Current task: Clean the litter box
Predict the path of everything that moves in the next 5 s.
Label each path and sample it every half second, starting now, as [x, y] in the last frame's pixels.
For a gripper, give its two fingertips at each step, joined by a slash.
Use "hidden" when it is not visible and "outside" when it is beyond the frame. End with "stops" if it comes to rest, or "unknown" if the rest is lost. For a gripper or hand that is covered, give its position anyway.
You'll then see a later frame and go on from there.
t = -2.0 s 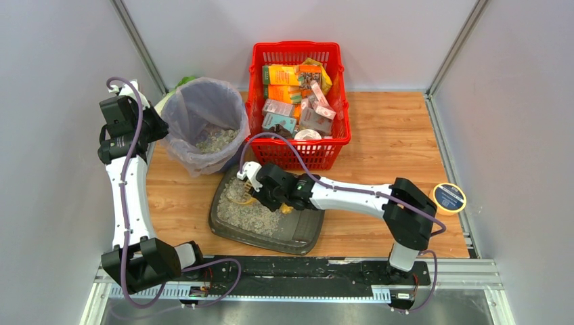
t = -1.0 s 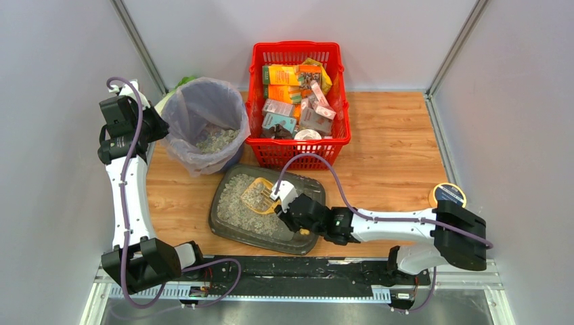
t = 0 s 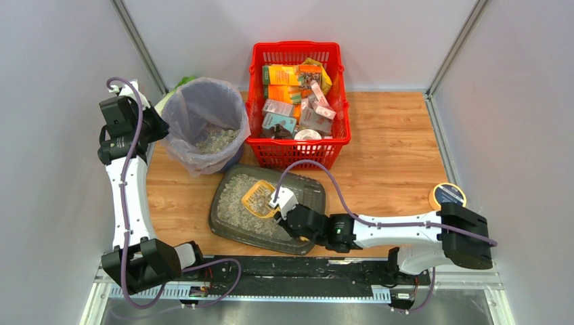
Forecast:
yellow litter scoop: [271, 207] [272, 210] [276, 205] [276, 208] [273, 207] [270, 196] [257, 175] [234, 151] [221, 124] [215, 126] [216, 127]
robot's right gripper: [280, 221]/[283, 217] [282, 224]/[285, 219] [287, 218]/[290, 213] [288, 218]/[291, 214] [285, 220]/[288, 215] [284, 209]/[286, 204] [271, 185]/[274, 180] [249, 161]/[251, 156] [230, 137]/[233, 134] [222, 137]/[224, 137] [220, 132]/[222, 136]

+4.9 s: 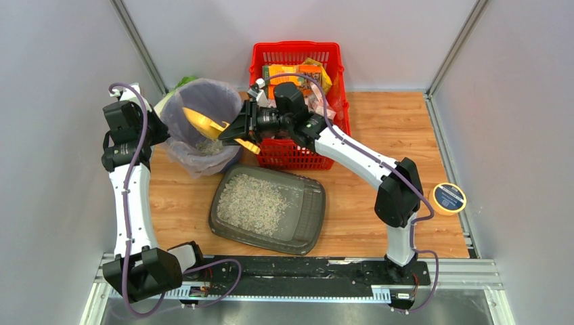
yellow litter scoop: [215, 128] [220, 122] [224, 121] [231, 123] [266, 147] [280, 178] [271, 193] [269, 208] [262, 205] [255, 205] [252, 203]
robot's right gripper: [221, 136]/[223, 139] [225, 128]/[227, 133] [226, 124]/[227, 129] [234, 131]/[235, 134] [273, 158]/[276, 156] [299, 189]/[301, 184] [283, 197]/[285, 192] [282, 212]/[284, 207] [271, 207]/[274, 203] [265, 211]/[268, 207] [261, 209]/[264, 205]

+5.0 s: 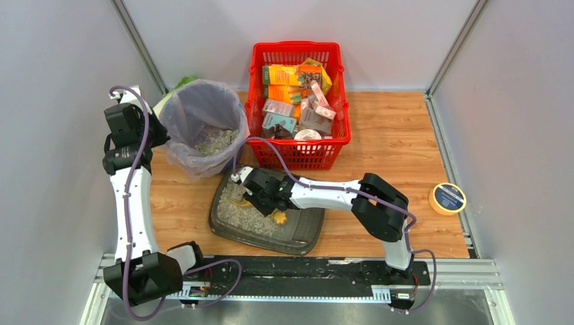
yellow litter scoop: [252, 203] [253, 201] [250, 197] [250, 197] [250, 199] [254, 201] [258, 203] [263, 208] [265, 210] [263, 204] [269, 214]
robot's right gripper: [261, 209]/[264, 205] [259, 208]/[262, 205] [257, 207]/[260, 203] [258, 208]/[261, 204] [260, 210]/[263, 206] [270, 215]/[273, 211] [275, 220]/[277, 216] [275, 225]/[278, 221] [276, 218]/[279, 214] [272, 218]/[275, 214] [280, 226]/[283, 222]

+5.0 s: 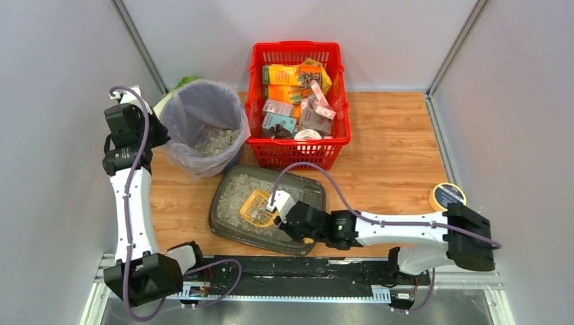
yellow litter scoop: [270, 215] [266, 210] [265, 211] [263, 202] [246, 174] [227, 148] [215, 135] [215, 130] [220, 128] [226, 126] [231, 119]
robot's right gripper: [282, 226]/[285, 222] [279, 222]/[281, 218] [277, 223]/[280, 218] [278, 217]/[281, 212] [261, 190]/[264, 185] [235, 168]/[238, 164] [224, 147]/[226, 147] [221, 134]/[223, 138] [225, 134]/[226, 139] [229, 130]/[229, 135] [233, 128]/[233, 133]

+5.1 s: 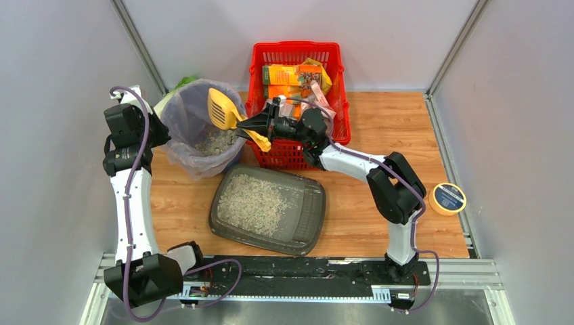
yellow litter scoop: [232, 117] [230, 118] [246, 127] [279, 148] [287, 177] [289, 197] [281, 202] [272, 207] [271, 209] [270, 204] [269, 195]
robot's left gripper: [167, 129]/[168, 128] [167, 129]/[168, 128] [167, 129]/[167, 129] [166, 128]/[167, 128] [166, 128]/[167, 128] [167, 128]/[168, 128] [167, 128]/[168, 128] [167, 128]/[168, 128] [167, 127]/[168, 127] [166, 125]/[171, 123] [139, 128]/[160, 120]
robot's right gripper: [237, 125]/[236, 130] [235, 126]/[234, 131] [242, 138]/[244, 140] [293, 170]/[297, 167] [303, 197]/[305, 192] [305, 203]/[307, 198] [295, 203]/[297, 199] [287, 211]/[289, 207] [278, 209]/[280, 205] [286, 208]/[288, 204] [287, 202]/[290, 197]

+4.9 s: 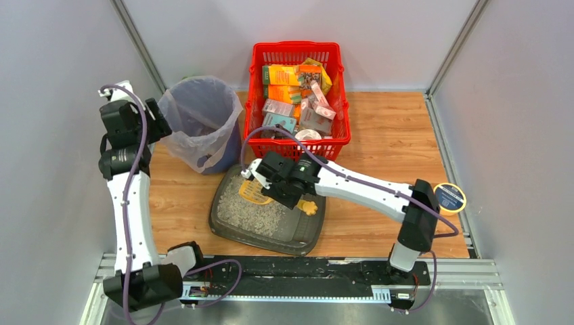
yellow litter scoop: [269, 196] [266, 191] [263, 187] [259, 183] [257, 179] [254, 177] [254, 176] [262, 172] [281, 162] [276, 195] [276, 203]
robot's left gripper: [145, 128]/[166, 121] [189, 136]/[211, 139] [243, 167]/[252, 170] [245, 172]/[245, 172] [239, 167]/[239, 167] [233, 166]/[233, 166] [233, 164]/[233, 164] [233, 169]/[245, 169] [214, 191]/[230, 188] [206, 214]/[221, 212] [209, 217]/[221, 216]
robot's right gripper: [287, 203]/[289, 198] [289, 191]/[291, 186] [284, 195]/[285, 190] [290, 184]/[308, 161] [296, 173]/[309, 161] [294, 173]/[303, 161] [296, 172]/[299, 165] [302, 170]/[302, 168] [321, 157]/[322, 156] [301, 186]/[302, 185] [295, 191]/[297, 190]

